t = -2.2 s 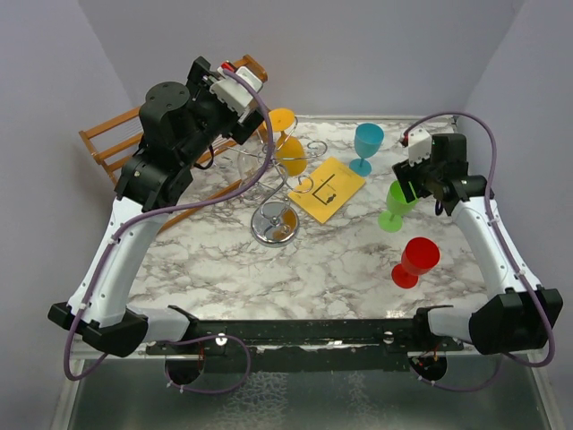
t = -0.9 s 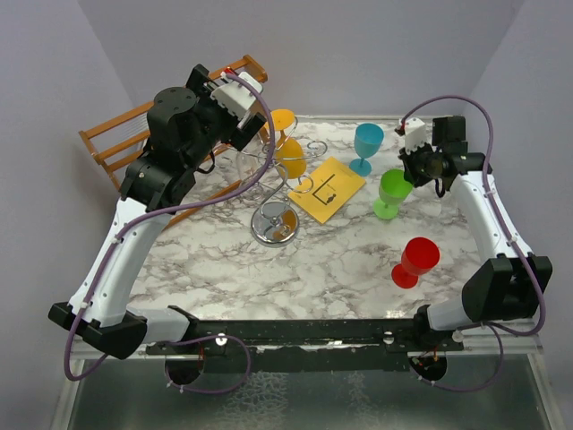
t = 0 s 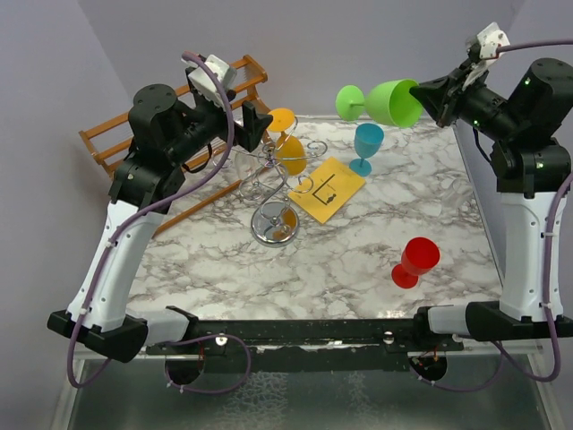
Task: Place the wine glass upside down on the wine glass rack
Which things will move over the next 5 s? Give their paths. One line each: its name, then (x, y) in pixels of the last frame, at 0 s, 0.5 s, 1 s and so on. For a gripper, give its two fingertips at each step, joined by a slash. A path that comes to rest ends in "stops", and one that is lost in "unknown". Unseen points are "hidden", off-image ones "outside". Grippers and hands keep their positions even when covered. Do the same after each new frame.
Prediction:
green wine glass: (384, 103) (369, 96) (364, 96) (362, 99) (355, 103) (341, 107) (294, 120) (252, 169) (221, 213) (227, 194) (236, 183)
robot's left gripper: (237, 93)/(271, 115) (273, 99)/(297, 113) (300, 100)/(316, 109) (312, 105)/(318, 108) (313, 101)/(313, 101) (293, 92)/(293, 92) (240, 90)/(241, 90) (208, 155)/(208, 156) (205, 175)/(205, 176) (218, 159)/(218, 160) (235, 148)/(235, 149)
robot's right gripper: (411, 88)/(413, 86) (402, 77)/(403, 76) (397, 78)/(398, 76) (394, 82)/(396, 80) (392, 91)/(394, 88) (383, 112)/(396, 91) (388, 122)/(408, 92) (374, 170)/(392, 137) (367, 195)/(382, 163) stops

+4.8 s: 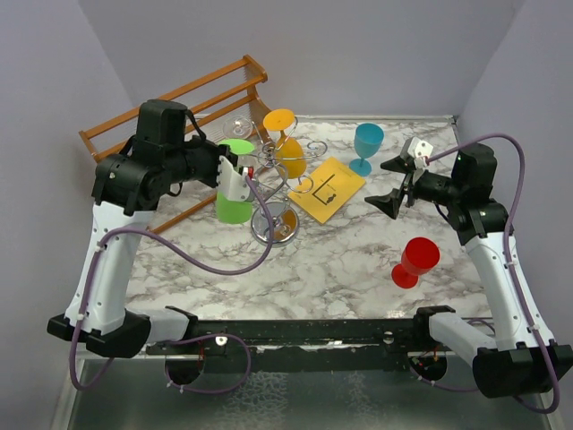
green wine glass: (235, 185) (239, 180) (231, 175) (223, 174) (219, 180) (221, 185) (227, 186) (231, 184) (231, 180) stops
robot's left gripper: (231, 151)/(231, 152) (236, 146)/(236, 147) (229, 143)/(229, 144) (221, 142)/(221, 143) (217, 148)/(217, 149) (219, 153)/(219, 154) (225, 156)/(224, 159) (225, 162)/(223, 169) (222, 166)/(220, 179) (220, 165)/(216, 190) (201, 145)/(218, 181)
robot's right gripper: (366, 197)/(380, 165) (365, 198)/(380, 166) (365, 199)/(380, 167) (365, 199)/(380, 167) (365, 199)/(380, 167) (365, 200)/(380, 168) (365, 200)/(380, 168) (366, 200)/(381, 167) (373, 195)/(393, 165) (383, 180)/(409, 156) (374, 135)/(400, 120)

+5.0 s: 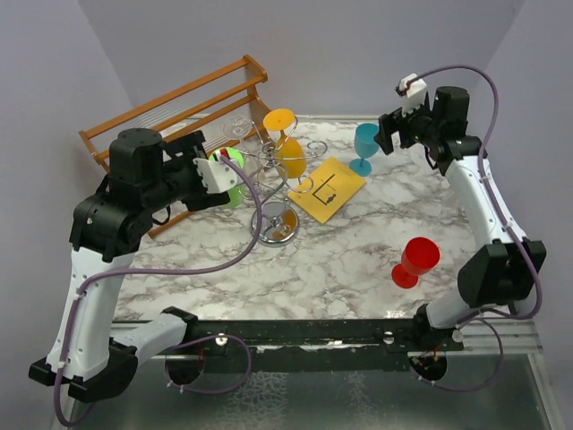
blue wine glass: (366, 148) (366, 148) (366, 148) (381, 140) (391, 121) (392, 98) (385, 85) (378, 88) (375, 90) stops
robot's left gripper: (203, 146)/(218, 182) (177, 130)/(210, 164) (185, 125)/(216, 157) (181, 111)/(216, 141) (183, 98)/(224, 123) (219, 63)/(258, 84) (277, 53)/(305, 65) (303, 80)/(324, 85) (320, 95)/(327, 95) (328, 97)/(330, 97) (331, 101)/(331, 100)
robot's right gripper: (375, 137)/(401, 122) (372, 126)/(388, 119) (375, 135)/(380, 133) (385, 131)/(387, 130) (410, 104)/(412, 103) (413, 81)/(415, 80) (412, 63)/(414, 61) (400, 69)/(402, 68) (399, 70)/(400, 68) stops

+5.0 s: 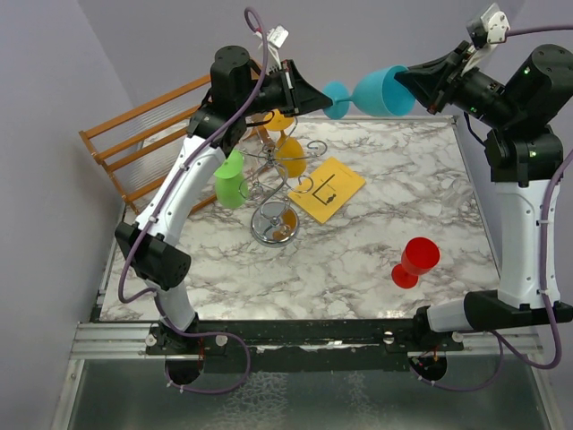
blue wine glass: (374, 92) (365, 96) (328, 65) (335, 82) (337, 118) (329, 150) (322, 162) (319, 168) (315, 173) (309, 177) (306, 176)
robot's left gripper: (331, 101)/(331, 101) (320, 89)/(320, 89) (275, 50)/(276, 50) (285, 50)/(286, 50) (315, 93)/(315, 94) (314, 119)/(314, 119) (310, 128)/(310, 129) (309, 133)/(309, 134) (307, 140)/(307, 141) stops
robot's right gripper: (396, 73)/(398, 71) (393, 85)/(406, 70) (400, 95)/(428, 68) (373, 158)/(388, 131) (365, 185)/(374, 156) stops

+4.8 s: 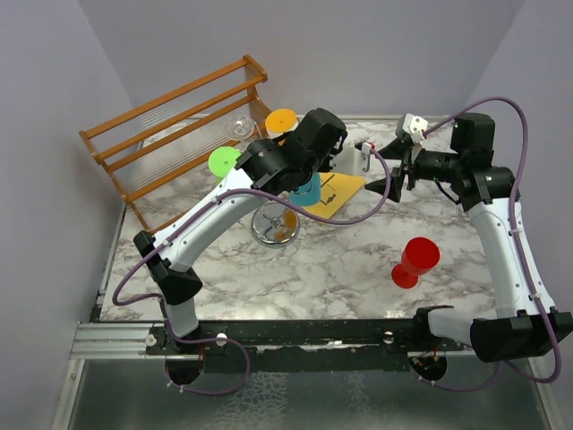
blue wine glass: (305, 175) (309, 179) (315, 181) (325, 180) (325, 178) (321, 177) (318, 178) (315, 179) (314, 180) (314, 178) (315, 174)
robot's left gripper: (303, 141)/(303, 142) (304, 143)/(304, 144) (312, 147)/(312, 148) (322, 143)/(322, 145) (321, 143)/(321, 144) (317, 145)/(317, 146) (313, 145)/(313, 145) (311, 146)/(311, 148) (308, 148)/(308, 151) (301, 147)/(302, 151) (295, 148)/(295, 155)

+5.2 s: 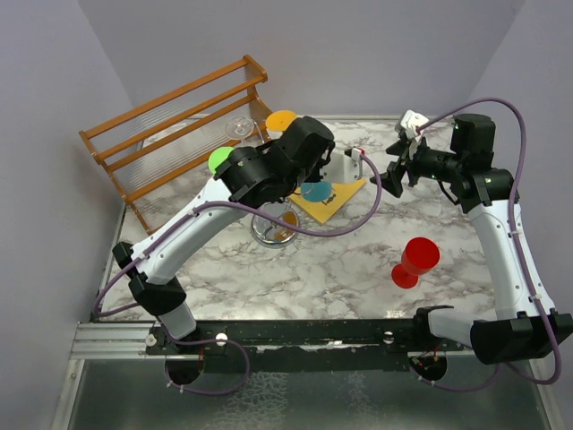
clear wine glass: (453, 199) (453, 199) (453, 199) (453, 199) (453, 199) (453, 199) (453, 198) (448, 175) (413, 140) (380, 100) (360, 74)
robot's left gripper: (295, 145)/(296, 159) (290, 113)/(304, 156) (283, 104)/(303, 147) (276, 105)/(298, 147) (277, 106)/(299, 147) (277, 105)/(298, 146) (277, 105)/(298, 146) (273, 102)/(296, 142) (262, 89)/(292, 127) (248, 84)/(283, 113) (255, 82)/(290, 104)
robot's right gripper: (371, 178)/(386, 151) (404, 156)/(431, 139) (469, 146)/(506, 141) (459, 177)/(491, 171) (464, 186)/(489, 183) (466, 185)/(479, 184) (466, 184)/(470, 184) (467, 157)/(469, 157) (430, 123)/(432, 122) (406, 83)/(408, 82) (395, 57)/(397, 56)

